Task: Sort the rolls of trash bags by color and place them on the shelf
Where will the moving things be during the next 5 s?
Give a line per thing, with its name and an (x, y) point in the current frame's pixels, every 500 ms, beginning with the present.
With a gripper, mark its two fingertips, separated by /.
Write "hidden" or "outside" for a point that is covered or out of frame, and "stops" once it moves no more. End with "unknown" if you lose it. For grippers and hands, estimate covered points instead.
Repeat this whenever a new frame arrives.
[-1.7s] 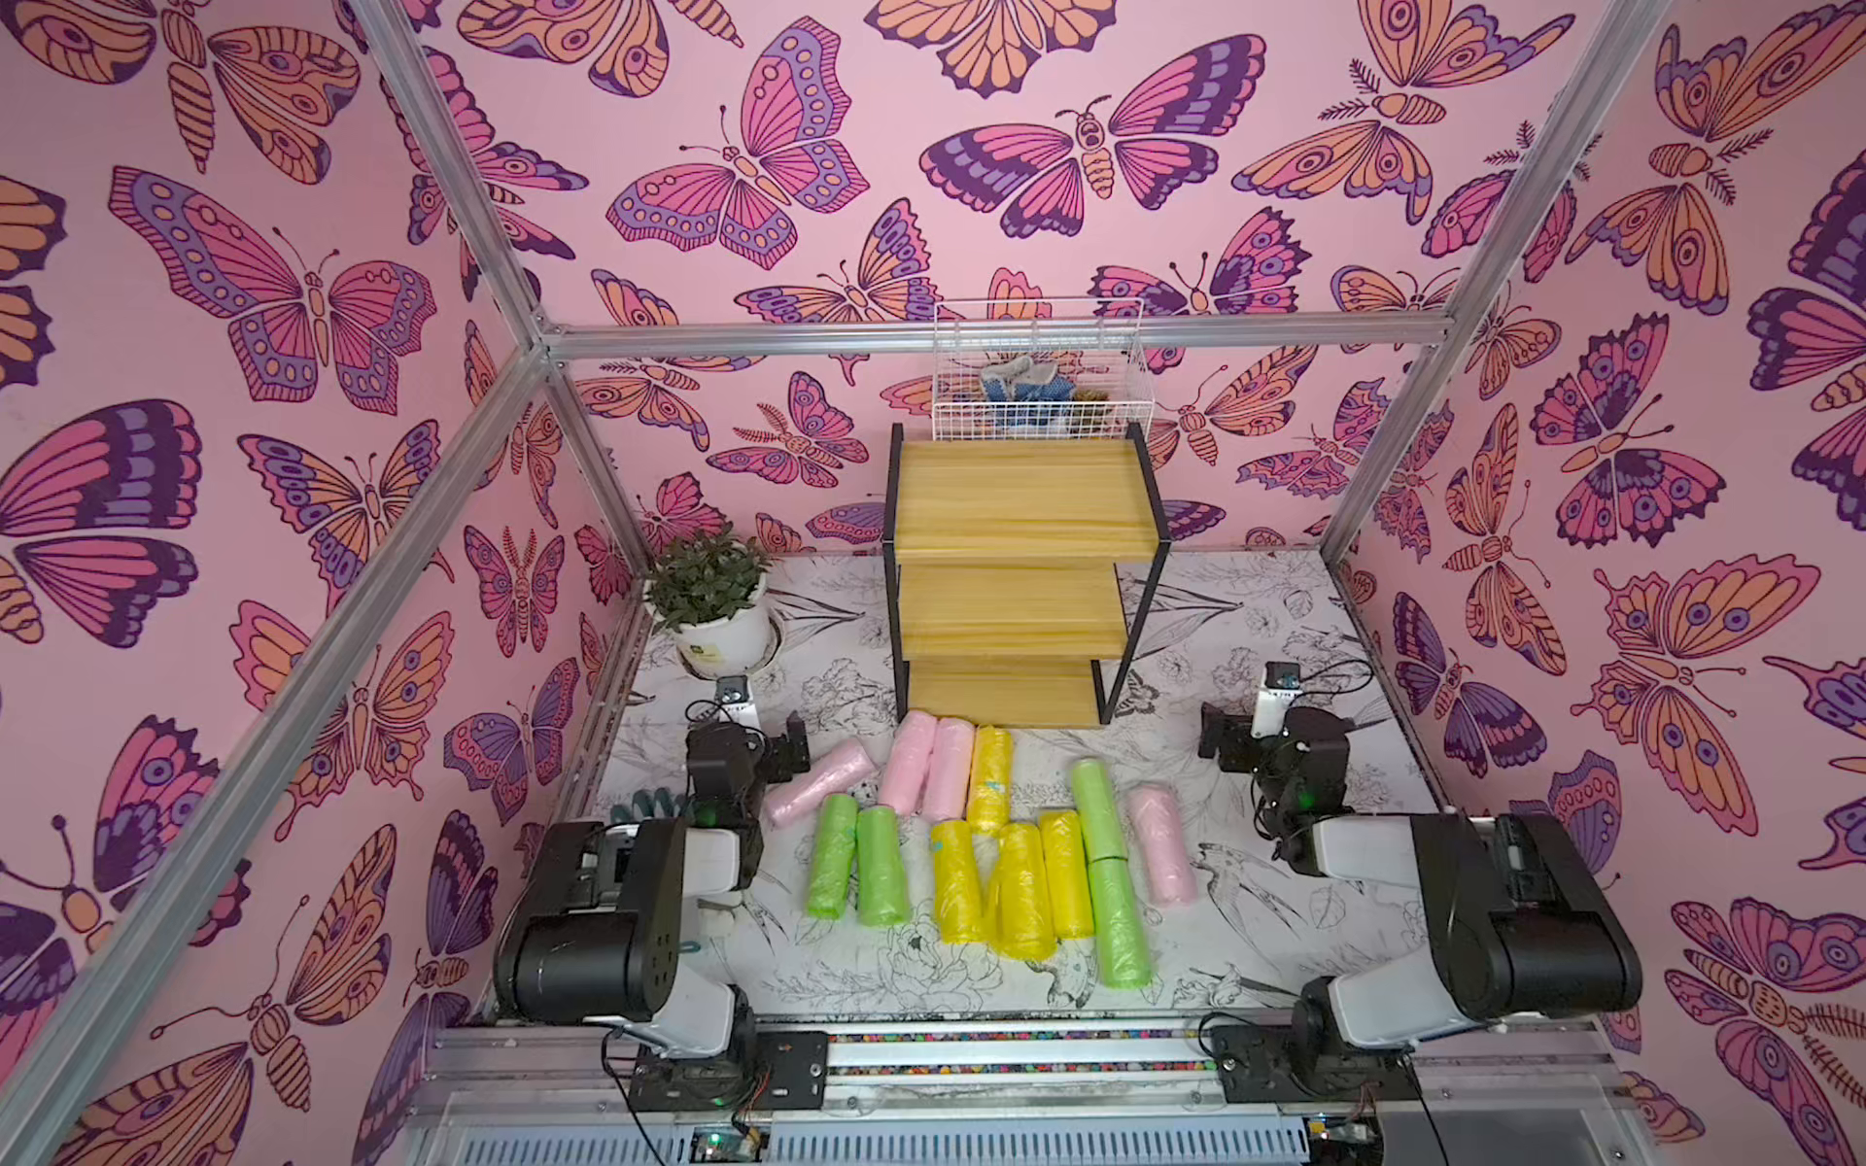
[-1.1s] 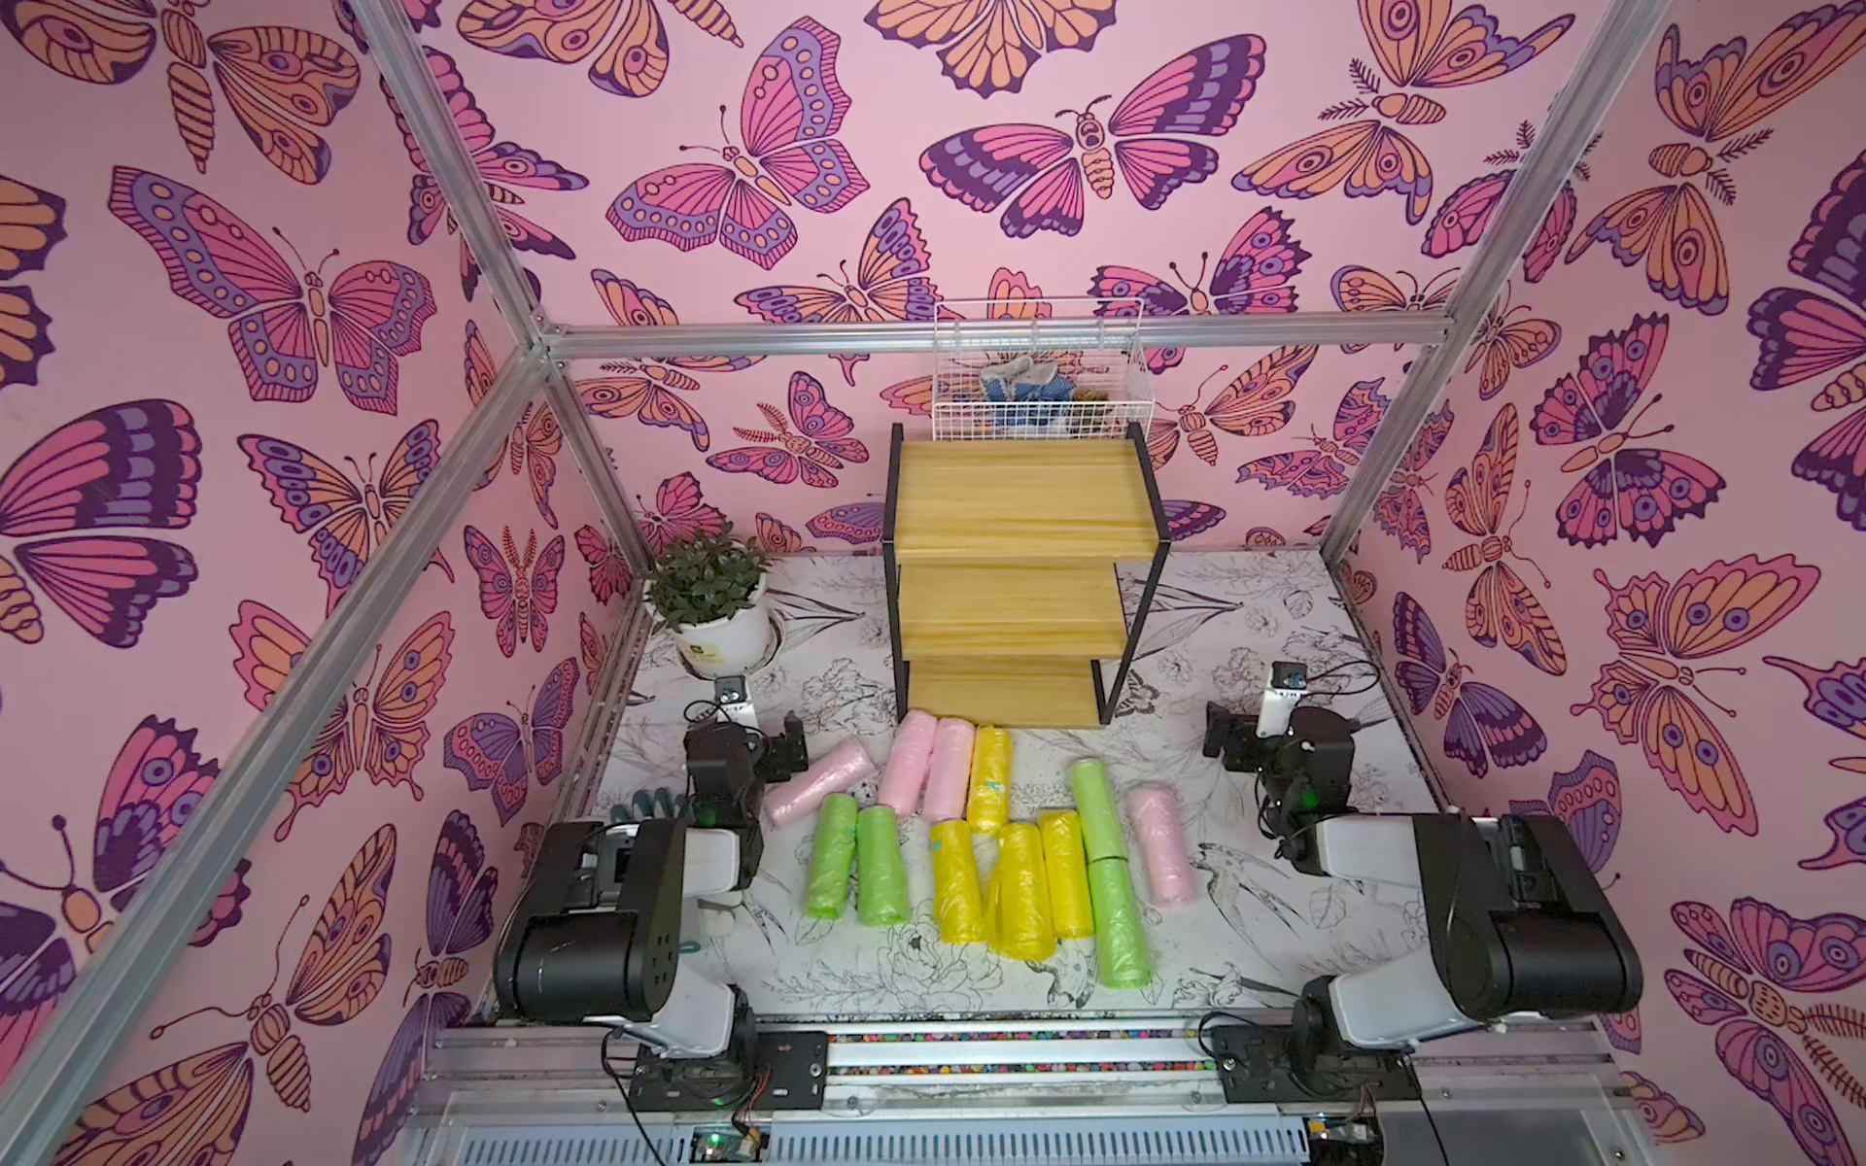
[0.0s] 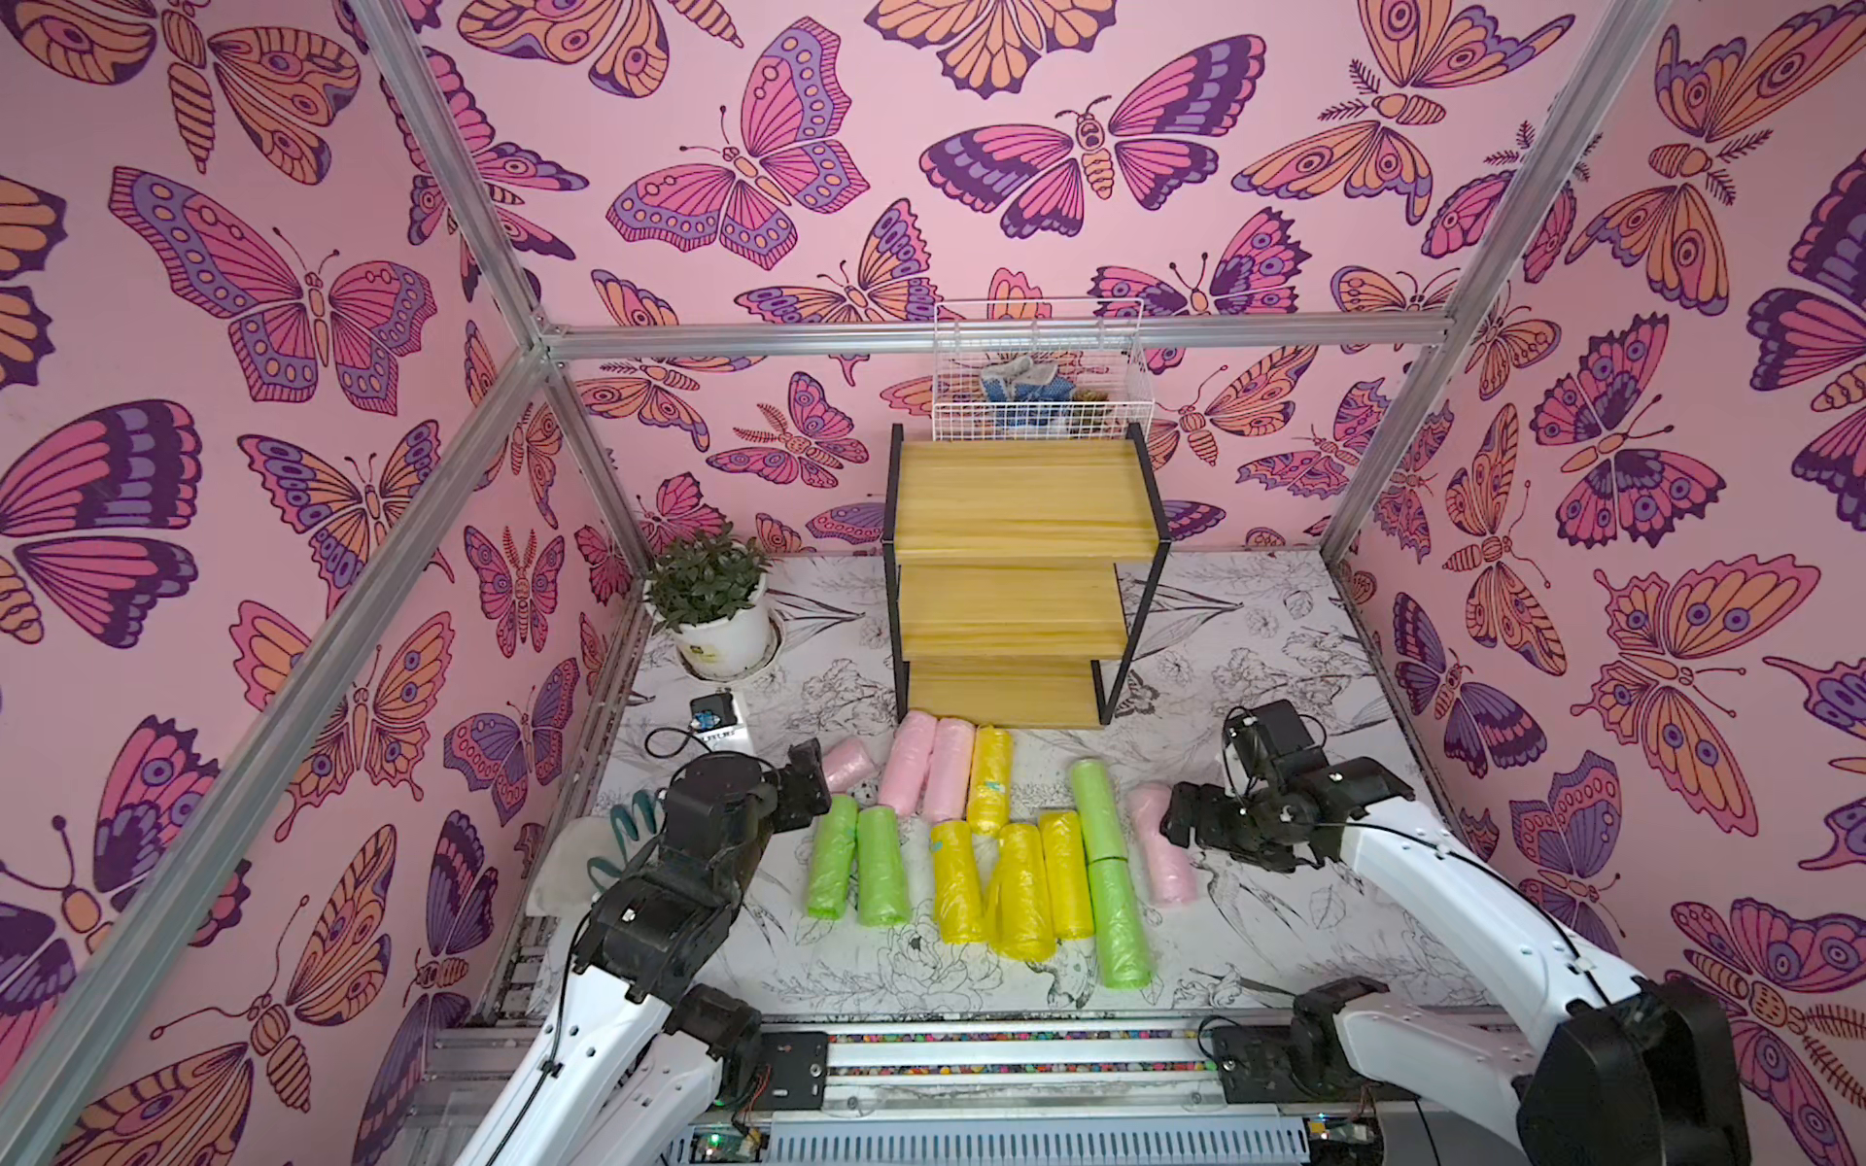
pink trash bag roll: (1160, 842) (1163, 840) (1166, 837) (1160, 752) (1085, 749) (1064, 749) (1035, 735) (1014, 725) (1008, 723) (1023, 670) (1067, 537)
robot's left gripper: (748, 758)/(817, 743) (811, 787)/(879, 780) (842, 792)/(918, 788) (979, 739)/(1042, 747) (1050, 720)/(1101, 735) (1072, 721)/(1085, 724) (1045, 707)/(1058, 705) (1003, 702)/(1015, 693) (997, 704)/(1009, 694) (993, 702)/(1005, 692) (881, 696)/(936, 656)
robot's right gripper: (1163, 829)/(1233, 848) (1151, 860)/(1202, 874) (1162, 860)/(1183, 864) (1146, 780)/(1166, 785) (1077, 781)/(1091, 784) (1058, 782)/(1072, 782) (1071, 766)/(1103, 767) (1040, 776)/(1094, 773) (1019, 768)/(1067, 764) (1020, 758)/(1031, 757) (1050, 634)/(1071, 631)

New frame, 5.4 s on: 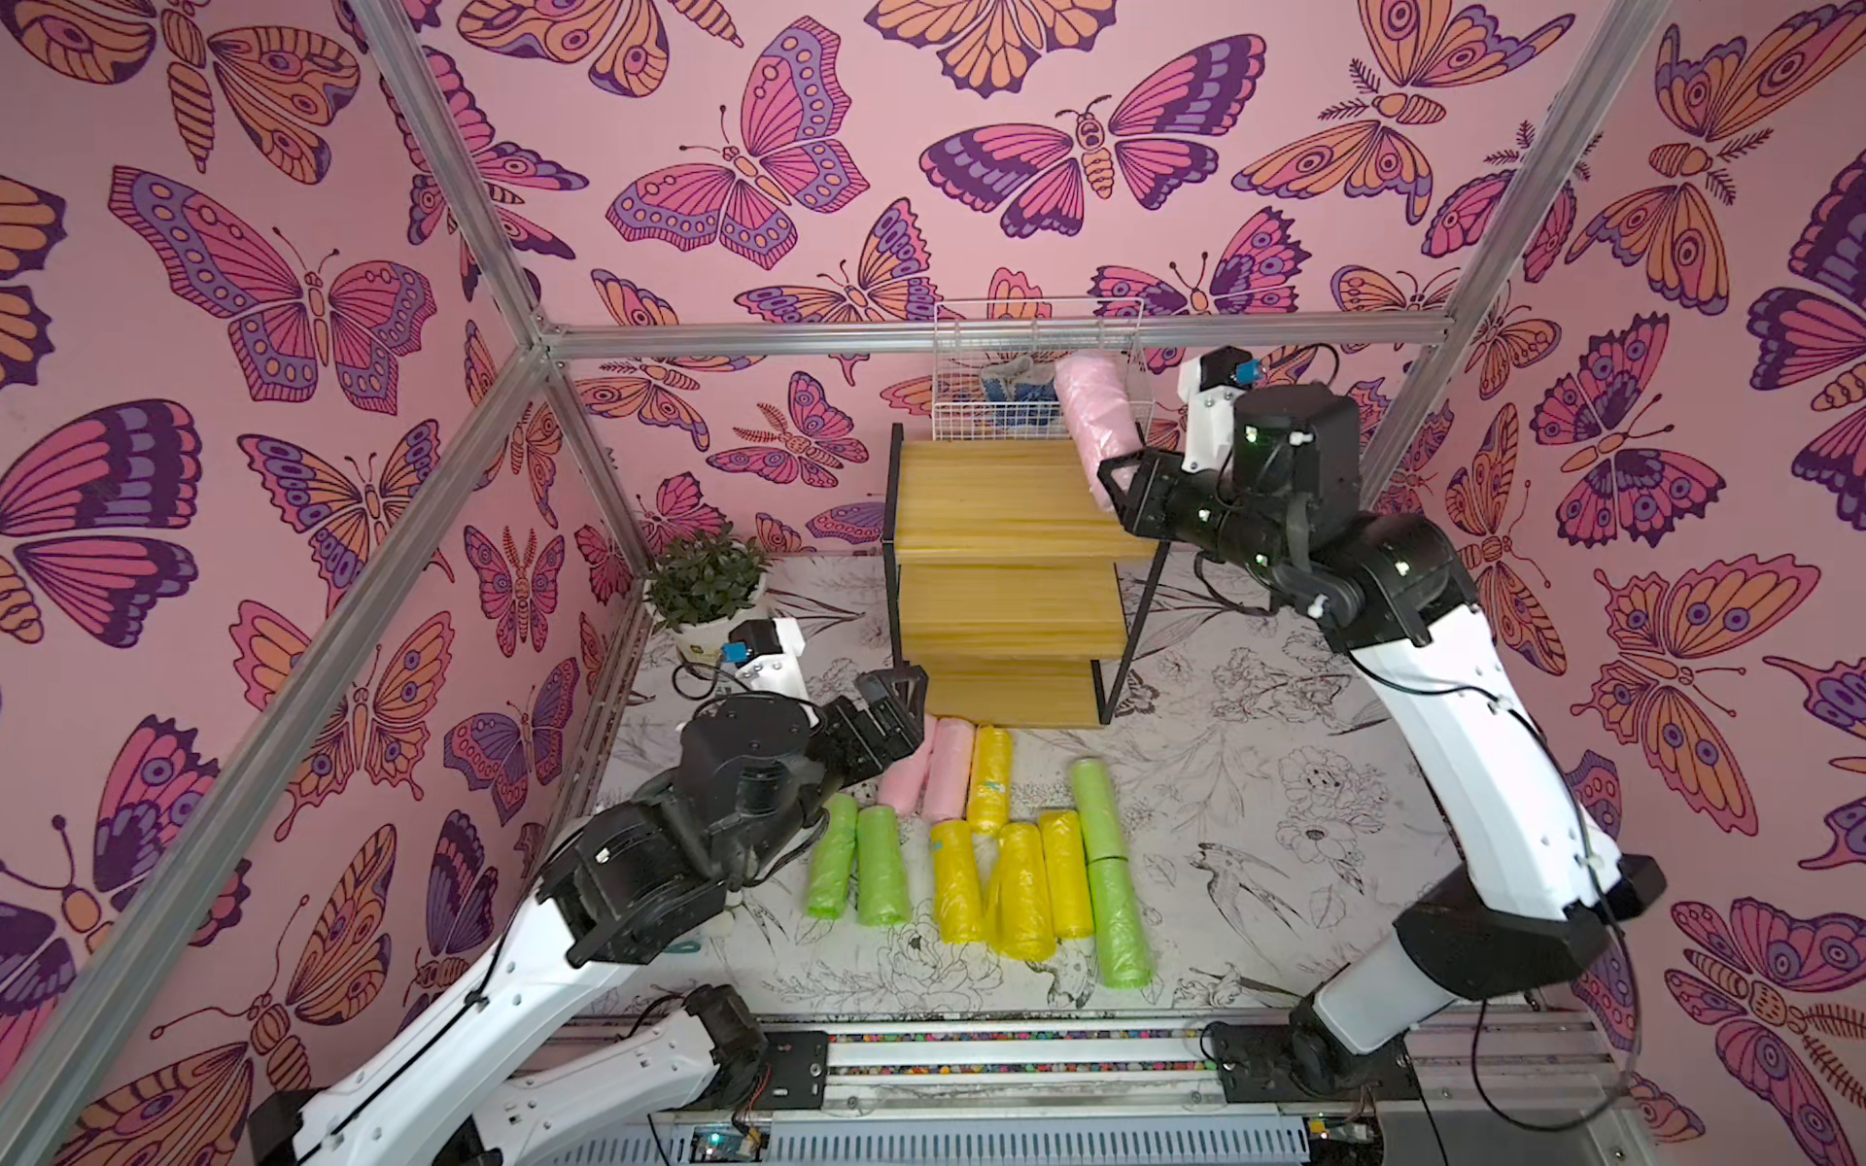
pink trash bag roll: (1102, 431) (1097, 451) (1102, 472) stops
green trash bag roll: (1096, 810) (1096, 810) (1096, 810) (1096, 810) (1096, 810) (1096, 810) (1096, 810) (1096, 810) (1096, 810) (1086, 778) (1060, 744)
robot's left gripper: (856, 708)/(924, 675) (865, 720)/(943, 701) (879, 725)/(960, 713) (920, 730)/(1003, 726) (1043, 768)/(1119, 775) (1072, 791)/(1137, 795) (1055, 783)/(1116, 787) (1073, 788)/(1118, 792) (1092, 787)/(1118, 788) (1089, 717)/(1115, 712) (1040, 696)/(1057, 686)
robot's right gripper: (1102, 468)/(1126, 472) (1095, 474)/(1118, 480) (1090, 475)/(1136, 490) (1138, 441)/(1195, 457) (1231, 710)/(1284, 718) (1232, 786)/(1282, 800) (1224, 802)/(1277, 817) (1213, 813)/(1266, 826) (1228, 815)/(1283, 827) (1204, 764)/(1256, 776) (1071, 755)/(1108, 764)

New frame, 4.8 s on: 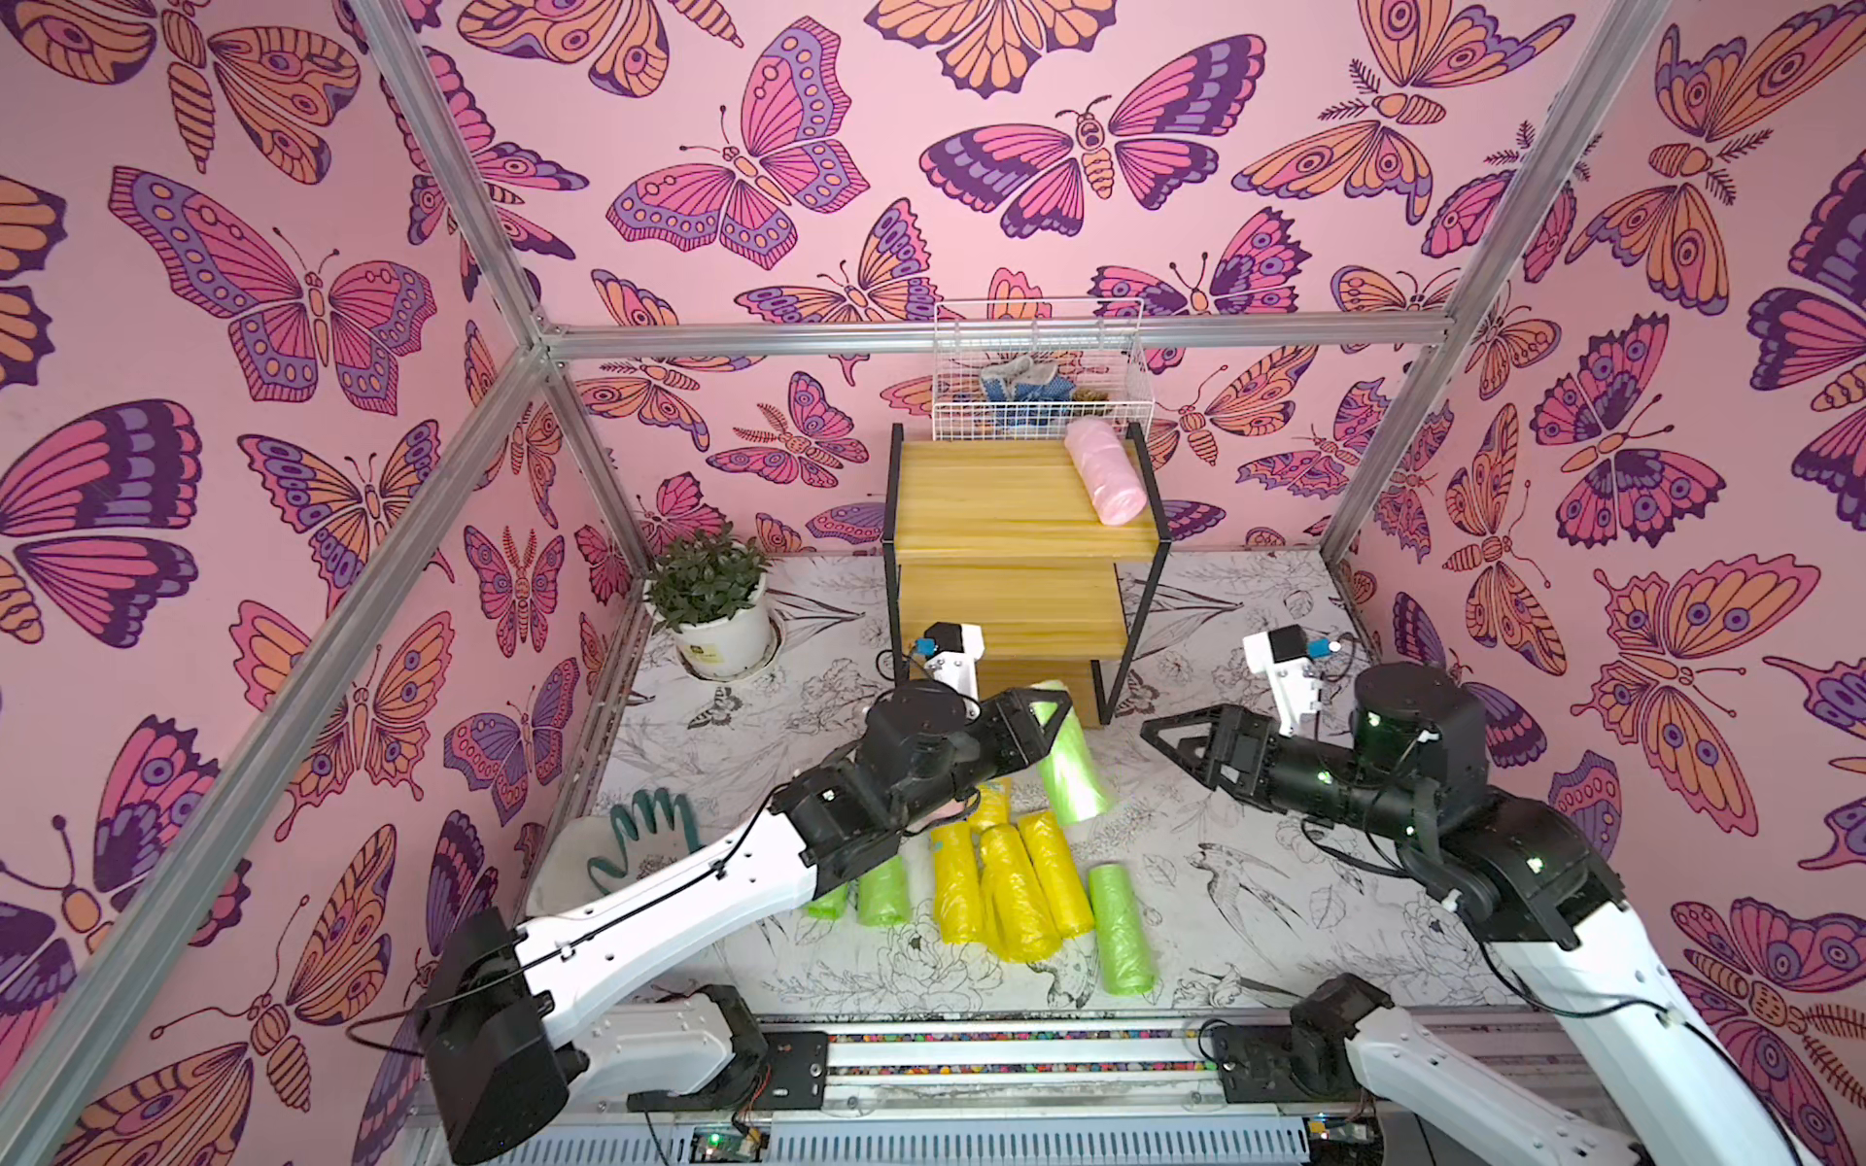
green trash bag roll: (1067, 752) (1050, 732) (1044, 732) (1037, 718) (1029, 679) (1067, 437) (1047, 458) (1046, 468) (1044, 478) stops
robot's left gripper: (1047, 707)/(1068, 699) (1035, 686)/(1049, 674) (1024, 686)/(1038, 674) (1014, 680)/(1028, 667) (972, 687)/(1014, 653) (831, 717)/(884, 685) (854, 735)/(924, 710) (868, 739)/(942, 718) (905, 730)/(982, 716) (963, 760)/(1033, 748) (978, 775)/(1047, 759)
robot's right gripper: (1142, 728)/(1176, 746) (1042, 765)/(1083, 768) (1054, 760)/(1077, 762) (1037, 766)/(1059, 767) (1040, 723)/(1052, 722) (1065, 484)/(1078, 487) (1049, 487)/(1061, 492) (1032, 476)/(1071, 494) (1100, 461)/(1143, 476) (1188, 727)/(1238, 736) (1157, 910)/(1213, 925)

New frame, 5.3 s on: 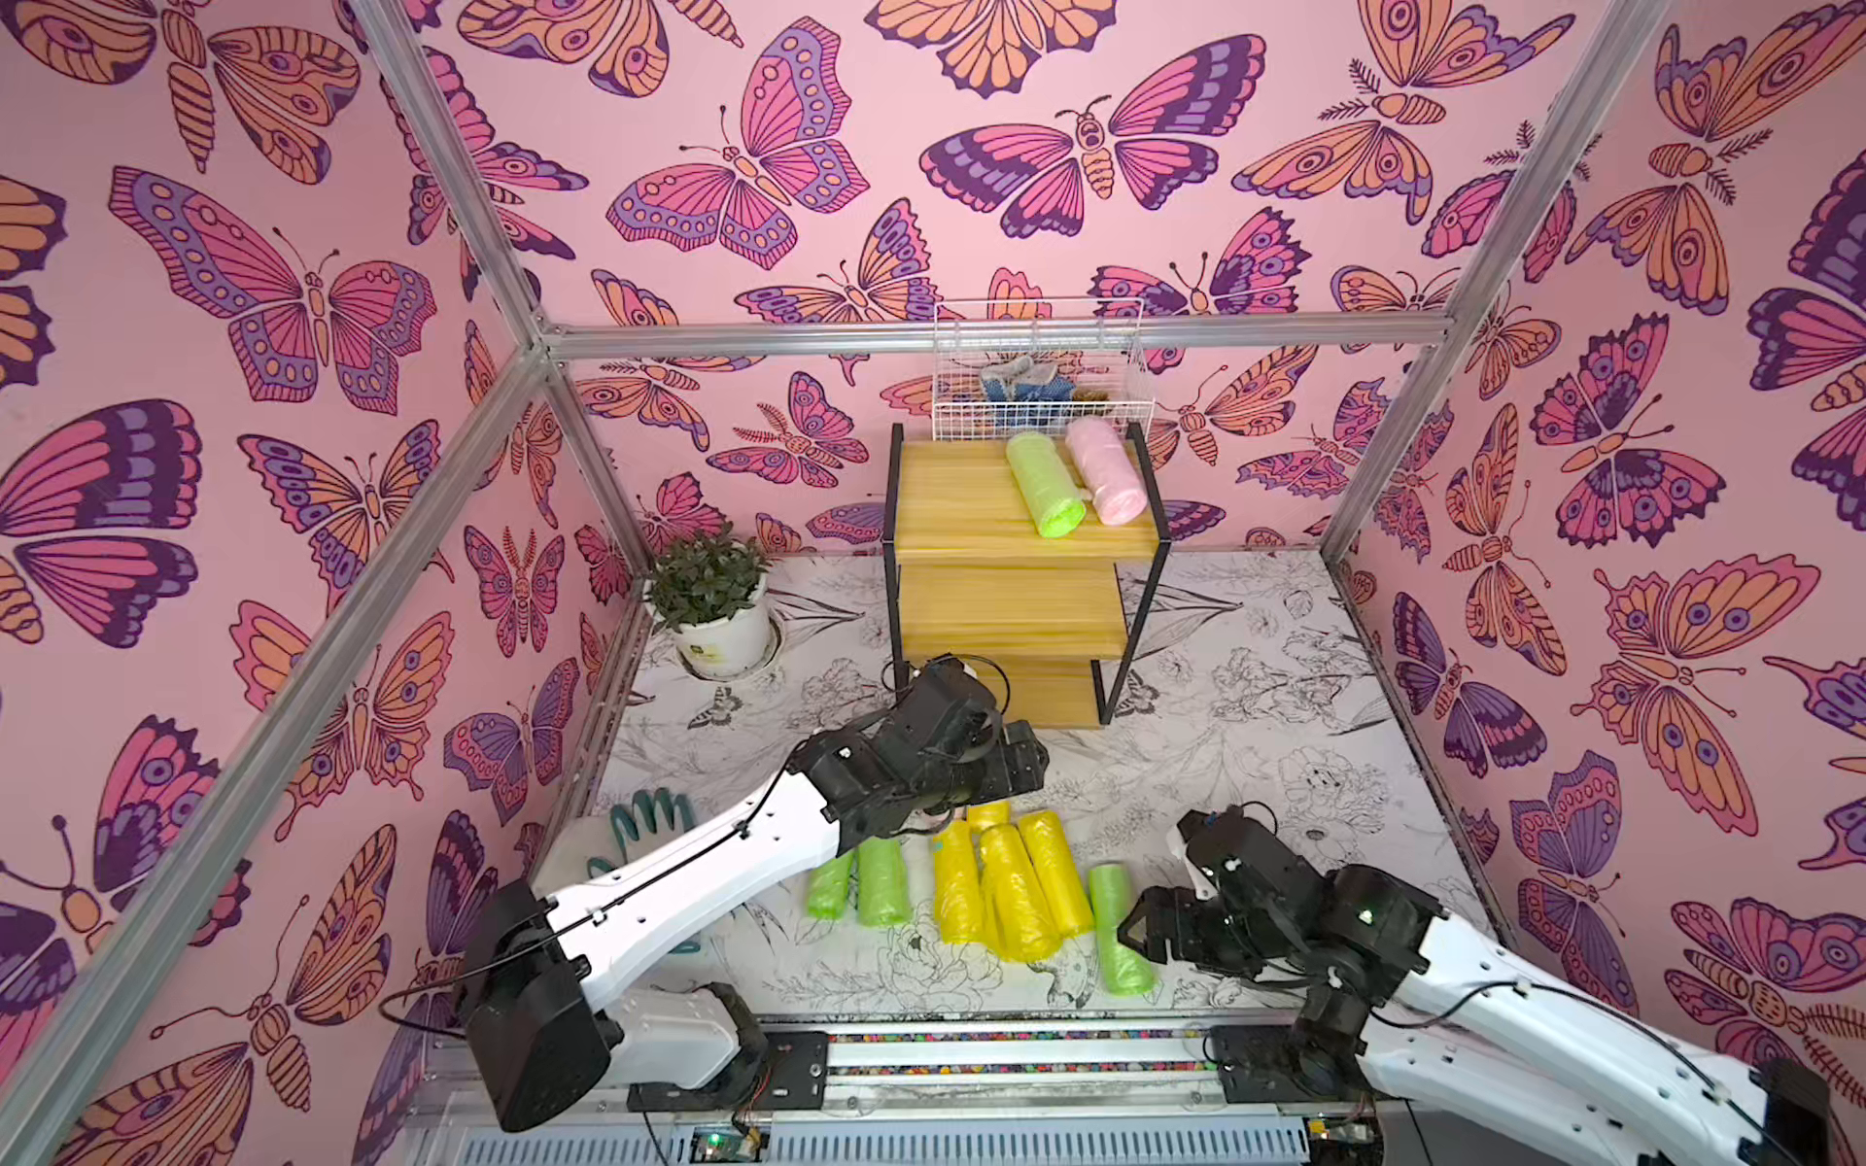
green trash bag roll: (1120, 927) (1120, 927) (1120, 929) (1117, 881) (1114, 819) (1105, 765) (1083, 749) (1082, 736) (1052, 684) (1031, 601) (1017, 505)
robot's left gripper: (979, 776)/(1047, 758) (975, 780)/(1044, 760) (974, 784)/(1043, 763) (990, 786)/(1061, 767) (1091, 754)/(1133, 761) (1091, 746)/(1130, 755) (1098, 735)/(1119, 736) (1081, 727)/(1100, 726) (1091, 714)/(1104, 713) (1009, 572)/(1037, 570) (1012, 487)/(1042, 485)
robot's right gripper: (1119, 935)/(1177, 947) (1115, 947)/(1153, 955) (1103, 954)/(1143, 963) (1135, 922)/(1157, 925) (1115, 827)/(1132, 824) (1088, 793)/(1103, 790) (1066, 788)/(1079, 784) (1074, 784)/(1086, 780) (1072, 765)/(1100, 758) (1228, 730)/(1291, 727) (1214, 794)/(1279, 793)

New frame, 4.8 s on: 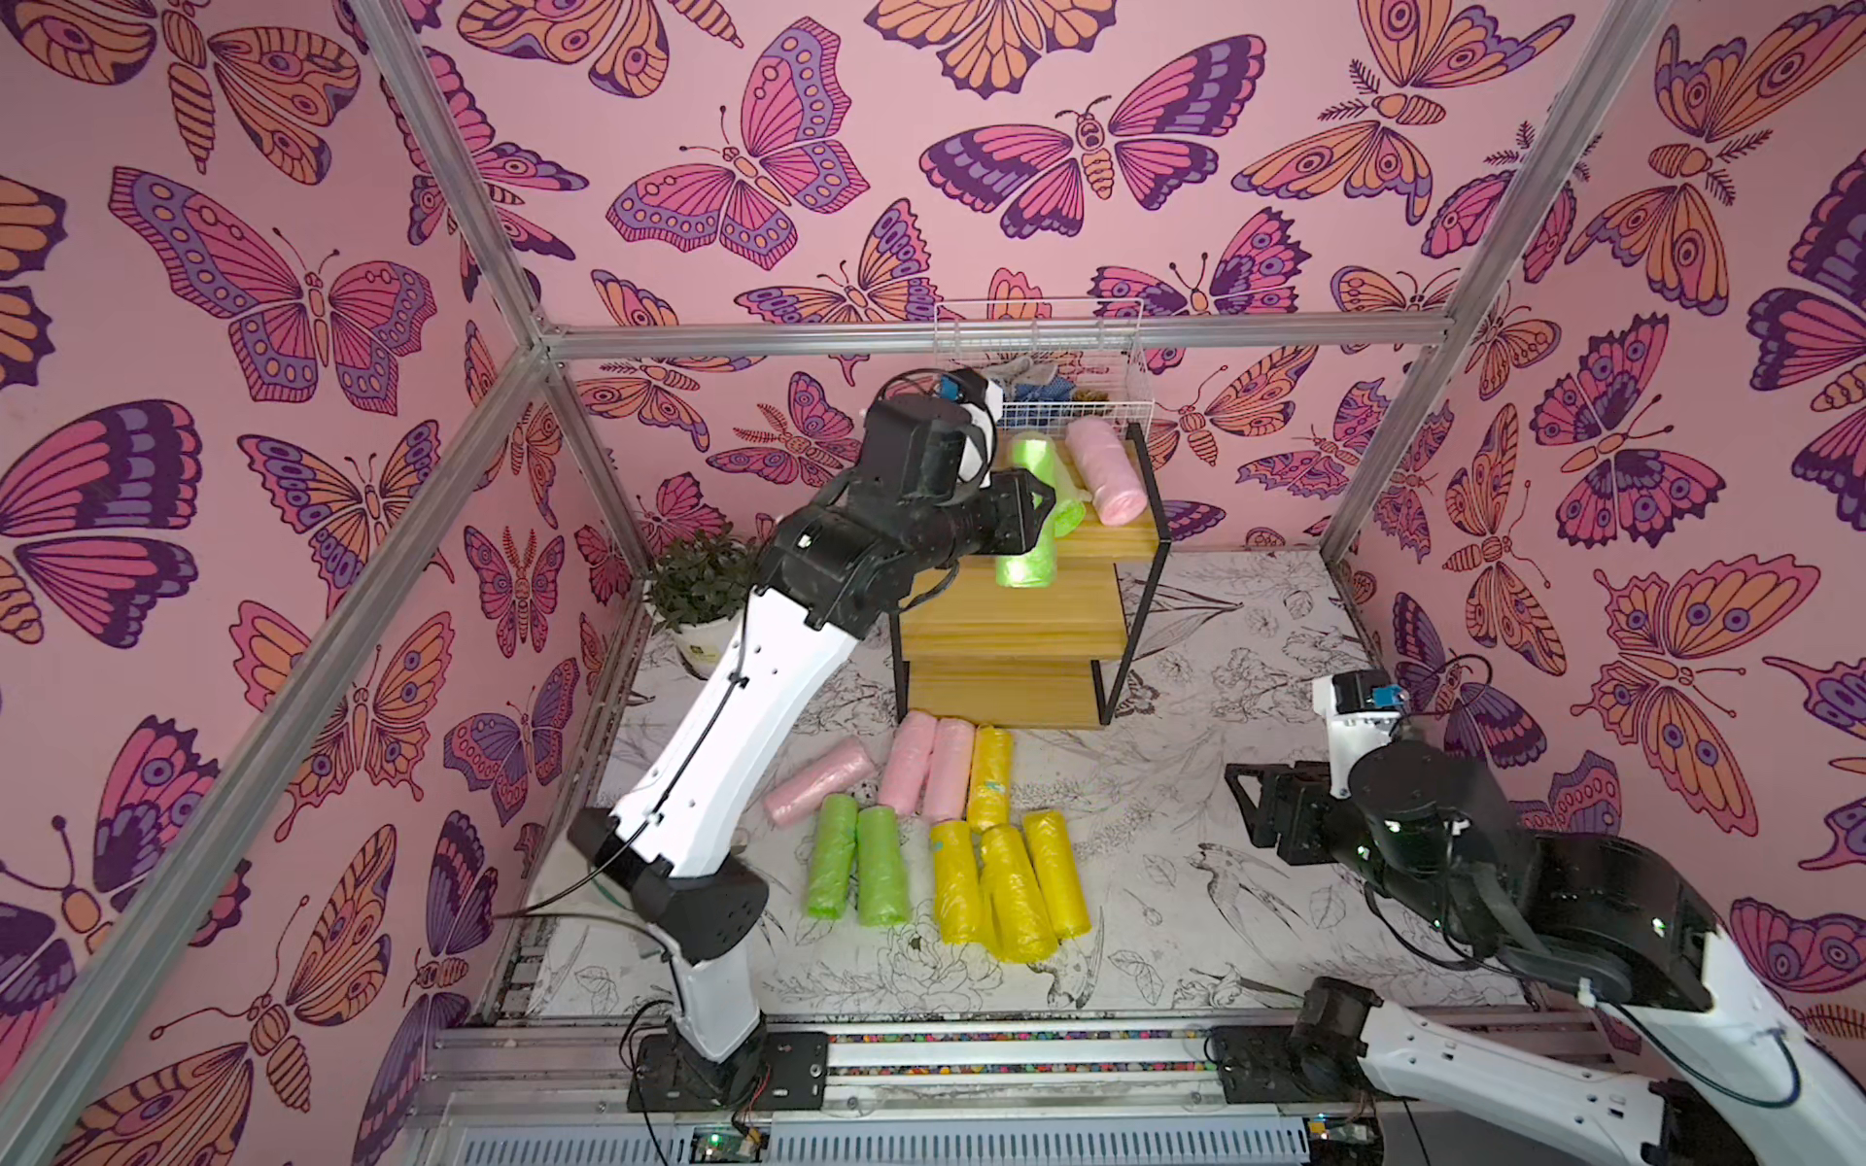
green trash bag roll: (1029, 513) (998, 492) (985, 489) (979, 496) (962, 496) stops
robot's left gripper: (1023, 499)/(1054, 498) (982, 482)/(1011, 478) (979, 468)/(1007, 465) (954, 484)/(1031, 478) (915, 477)/(1003, 478) (845, 600)/(926, 598) (853, 620)/(928, 612) (861, 632)/(933, 621) (864, 641)/(936, 630) (870, 647)/(941, 635) (867, 658)/(936, 646)
robot's right gripper: (1225, 771)/(1291, 769) (1203, 805)/(1266, 804) (1172, 816)/(1233, 814) (1155, 788)/(1222, 782) (1150, 512)/(1220, 518) (1086, 460)/(1139, 470) (1082, 477)/(1134, 481) (1074, 474)/(1126, 477) (1076, 472)/(1112, 476) (1099, 463)/(1100, 463) (1076, 459)/(1131, 471)

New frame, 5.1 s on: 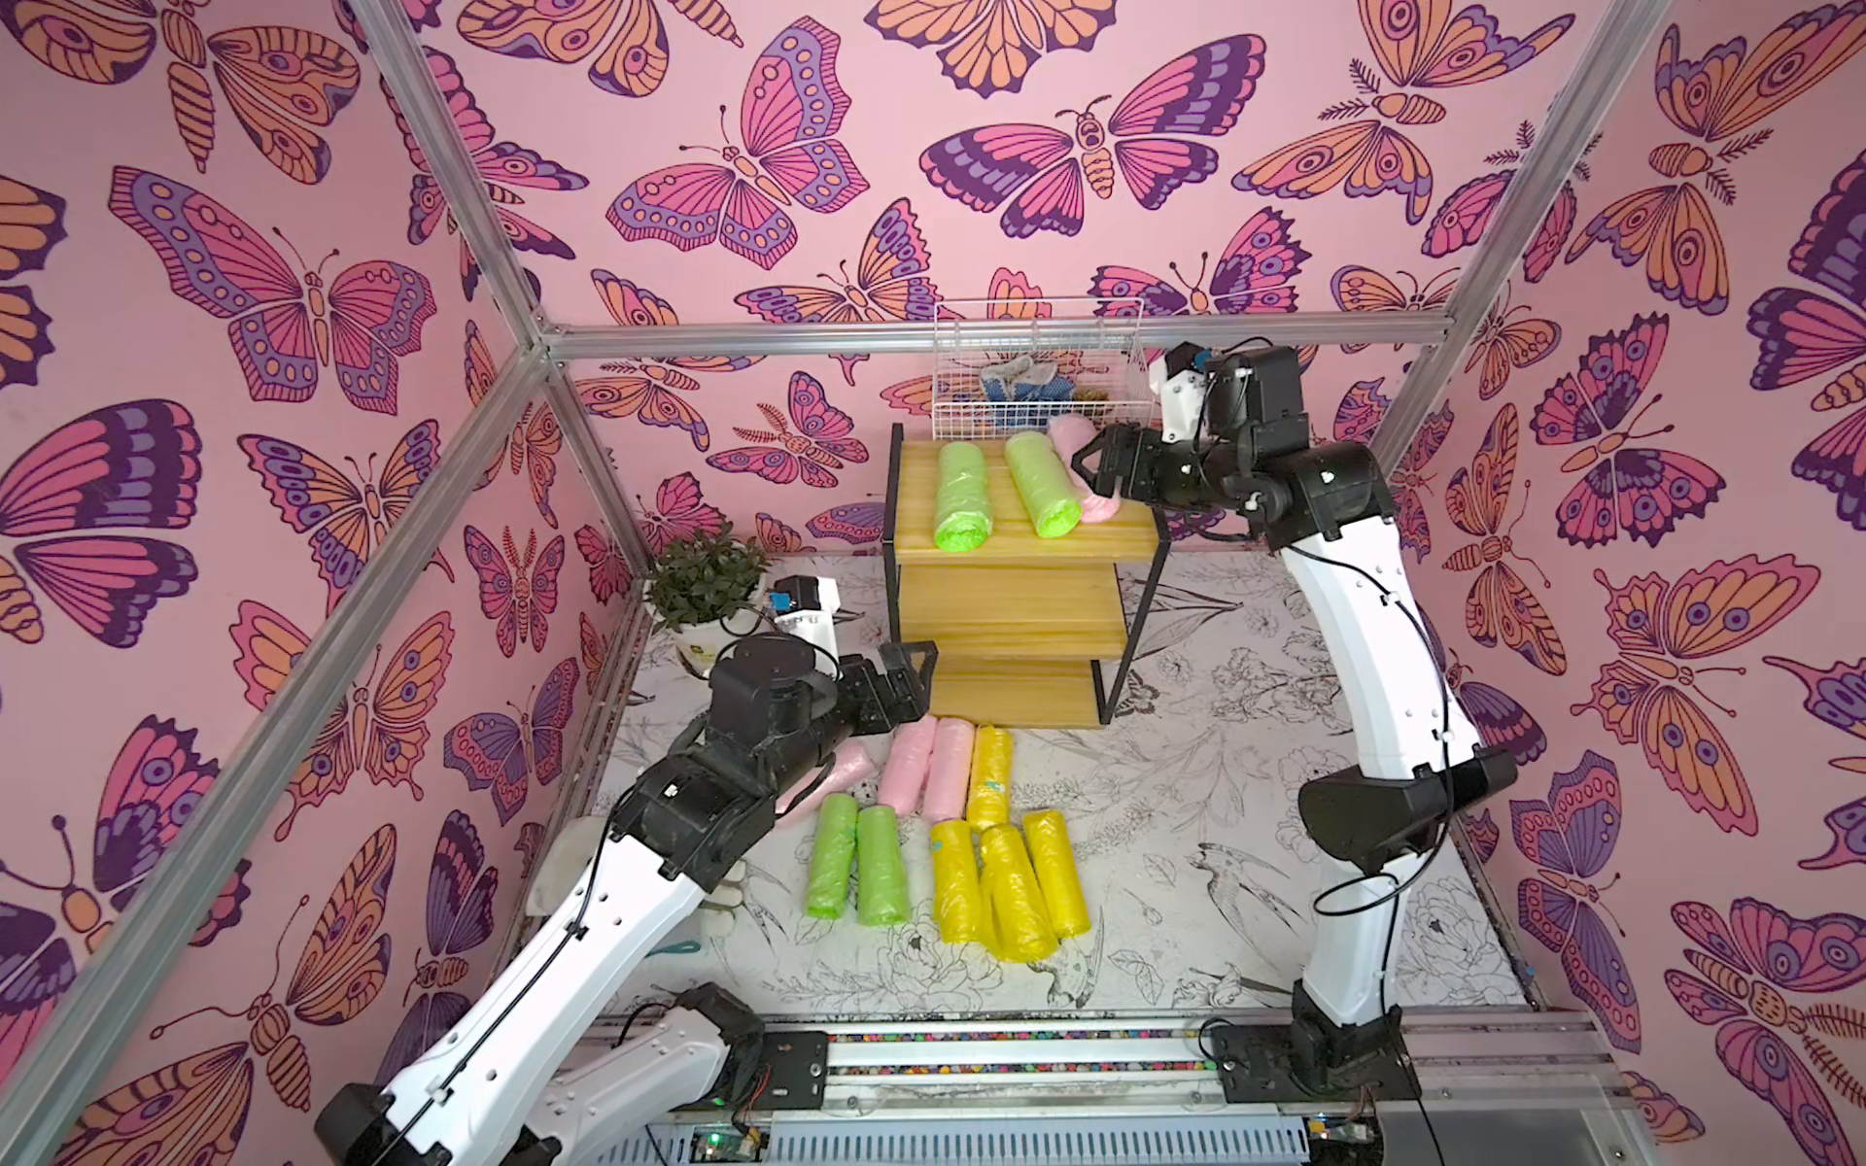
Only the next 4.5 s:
pink trash bag roll: (1085, 469) (1082, 469) (1073, 469) (1070, 472) (1125, 494) (1112, 680) (999, 683) (958, 621) (944, 591) (939, 589)
robot's left gripper: (865, 662)/(935, 649) (871, 665)/(941, 653) (875, 665)/(946, 655) (874, 667)/(945, 657) (864, 677)/(934, 667) (850, 702)/(916, 691) (827, 729)/(893, 717) (810, 745)/(880, 736) stops
robot's right gripper: (1071, 460)/(1131, 473) (1060, 462)/(1109, 470) (1049, 473)/(1095, 474) (1062, 481)/(1086, 481) (1128, 495)/(1154, 497) (1116, 704)/(1138, 705) (1002, 689)/(1016, 697) (947, 621)/(958, 631) (939, 586)/(949, 597) (935, 606)/(948, 616)

